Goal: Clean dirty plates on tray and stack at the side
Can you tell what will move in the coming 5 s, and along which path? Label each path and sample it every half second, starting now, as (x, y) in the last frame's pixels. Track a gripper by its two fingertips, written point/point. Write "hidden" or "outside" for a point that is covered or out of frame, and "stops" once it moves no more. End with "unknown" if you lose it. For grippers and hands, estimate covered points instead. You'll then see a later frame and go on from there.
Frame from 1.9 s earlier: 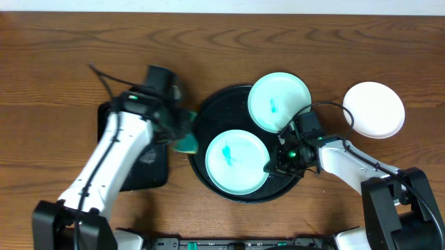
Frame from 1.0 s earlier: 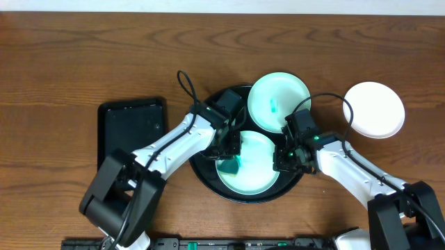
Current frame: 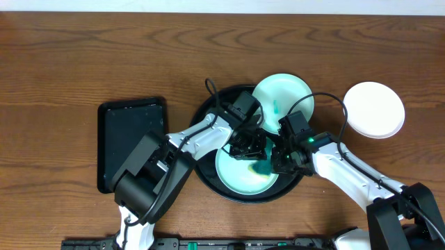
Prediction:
green and yellow sponge: (263, 158) (236, 170) (219, 165) (247, 162) (234, 155) (195, 147) (155, 139) (140, 137) (141, 139) stops
mint green plate: (248, 162) (237, 171) (236, 170) (245, 164) (248, 162) (248, 162) (248, 162) (244, 161) (236, 161) (224, 153) (223, 132)
mint green plate: (283, 104) (268, 109) (270, 110) (287, 111) (294, 111) (294, 111) (294, 111) (292, 111) stops
round black tray: (252, 144) (238, 151) (238, 150) (251, 146) (256, 144) (256, 144) (255, 144) (254, 144) stops
robot's left gripper: (264, 159)/(265, 159) (230, 171)/(231, 171) (211, 162)/(213, 162) (245, 154)/(246, 154) (267, 168)/(268, 168) (234, 156)/(235, 156) (147, 128)/(149, 128) (132, 140)/(140, 136) (119, 136)/(143, 124) (105, 144)/(133, 129) (107, 146)/(135, 131)
robot's right gripper: (277, 167)/(277, 167) (269, 171)/(269, 171) (269, 172)/(269, 172) (278, 171)/(278, 171) (278, 171)/(278, 171) (278, 171)/(278, 171) (278, 171)/(278, 171) (278, 171)/(278, 171) (277, 170)/(277, 170) (249, 169)/(249, 169) (248, 129)/(248, 129)

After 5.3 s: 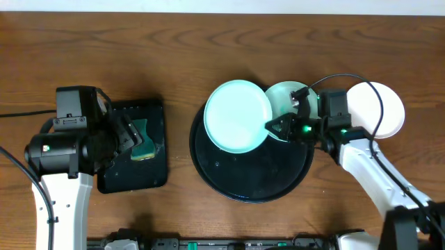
mint green plate: (238, 116) (269, 119) (274, 128) (277, 118) (273, 109) (268, 100) (264, 90) (356, 92) (384, 113) (374, 109) (374, 109)
robot's right gripper: (267, 126)/(267, 126) (304, 119)/(304, 119) (301, 117)/(301, 117) (292, 107)/(292, 107) (283, 95)/(283, 95) (263, 103)/(263, 103) (297, 91)/(297, 91) (397, 114)/(397, 114) (405, 139)/(405, 139) (386, 123)/(390, 131) (325, 90)/(341, 93)

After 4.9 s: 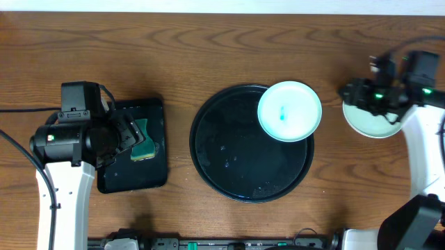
green and yellow sponge: (142, 140) (142, 140) (142, 140) (142, 140) (142, 140) (142, 140) (142, 140) (142, 140) (142, 137) (124, 121) (113, 116)
mint green plate: (290, 111) (290, 111) (283, 108) (273, 110) (251, 129) (249, 133) stops
robot's left gripper: (109, 148)/(137, 133) (109, 148)/(137, 134) (109, 148)/(137, 134) (109, 148)/(137, 134) (110, 148)/(138, 135) (124, 140)/(144, 131) (129, 136)/(143, 130) (133, 136)/(142, 132) (138, 136)/(139, 135) (114, 116)/(116, 115) (104, 117)/(106, 117)
robot's right gripper: (337, 90)/(353, 96) (307, 99)/(322, 101) (310, 98)/(311, 98) (302, 109)/(302, 109) (281, 127)/(281, 127) (279, 130)/(279, 130) (277, 136)/(277, 136) stops

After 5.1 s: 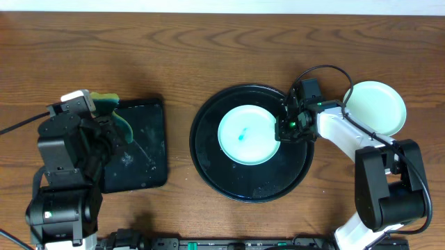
green and yellow sponge: (113, 116) (115, 115) (143, 129) (179, 136) (207, 148) (241, 153) (241, 152) (215, 147) (212, 154) (229, 161) (223, 150)
mint green plate: (249, 135) (249, 135) (249, 135) (244, 138) (231, 150) (227, 153) stops
robot's left gripper: (104, 117)/(106, 116) (106, 115)/(108, 115) (136, 130)/(137, 130) (187, 130)/(188, 130) (211, 143)/(213, 143) (244, 146)/(245, 146) (242, 151)/(243, 151) (200, 141)/(201, 141) (200, 149)/(201, 149) (239, 157)/(241, 158) (219, 135)/(221, 135)
robot's right gripper: (277, 137)/(277, 137) (276, 137)/(276, 137) (276, 137)/(276, 137) (273, 138)/(273, 138) (255, 148)/(255, 148) (254, 148)/(254, 148) (254, 149)/(254, 149) (254, 149)/(254, 149) (252, 150)/(252, 150) (253, 153)/(253, 153) (254, 154)/(254, 154)

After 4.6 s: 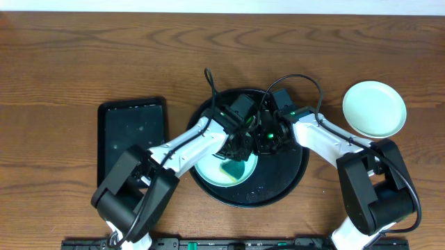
green and yellow sponge: (235, 162) (218, 146) (208, 144) (219, 151) (215, 140) (177, 135) (137, 141) (136, 145) stops
mint green plate: (225, 156) (224, 153) (224, 153) (225, 154) (225, 155) (225, 155) (225, 155) (225, 155) (228, 156) (240, 152) (252, 146)
robot's left gripper: (239, 154)/(241, 154) (211, 133)/(212, 133) (197, 142)/(198, 142) (223, 151)/(225, 151) (220, 141)/(221, 141) (153, 123)/(155, 123) (130, 139)/(131, 138) (116, 132)/(140, 122) (112, 131)/(144, 121) stops
robot's right gripper: (253, 153)/(253, 153) (253, 154)/(253, 154) (253, 154)/(253, 154) (254, 155)/(254, 155) (254, 155)/(254, 155) (254, 155)/(254, 155) (254, 155)/(254, 155) (253, 155)/(253, 155) (255, 147)/(255, 147) (297, 145)/(297, 145) (275, 131)/(275, 131)

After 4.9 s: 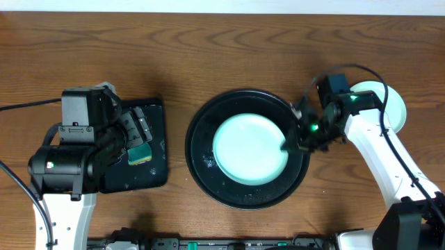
mint green plate: (250, 149) (257, 132) (263, 117) (266, 108) (265, 102) (261, 104) (260, 115) (318, 103) (370, 107) (380, 115) (374, 106)
robot's right gripper: (281, 147)/(281, 147) (274, 109)/(274, 109) (293, 104)/(293, 104) (276, 92)/(276, 92) (268, 92)/(268, 92) (267, 91)/(267, 91) (272, 104)/(272, 104) (346, 105)/(346, 105) (403, 136)/(403, 136) (392, 136)/(394, 142) (383, 117)/(389, 129)

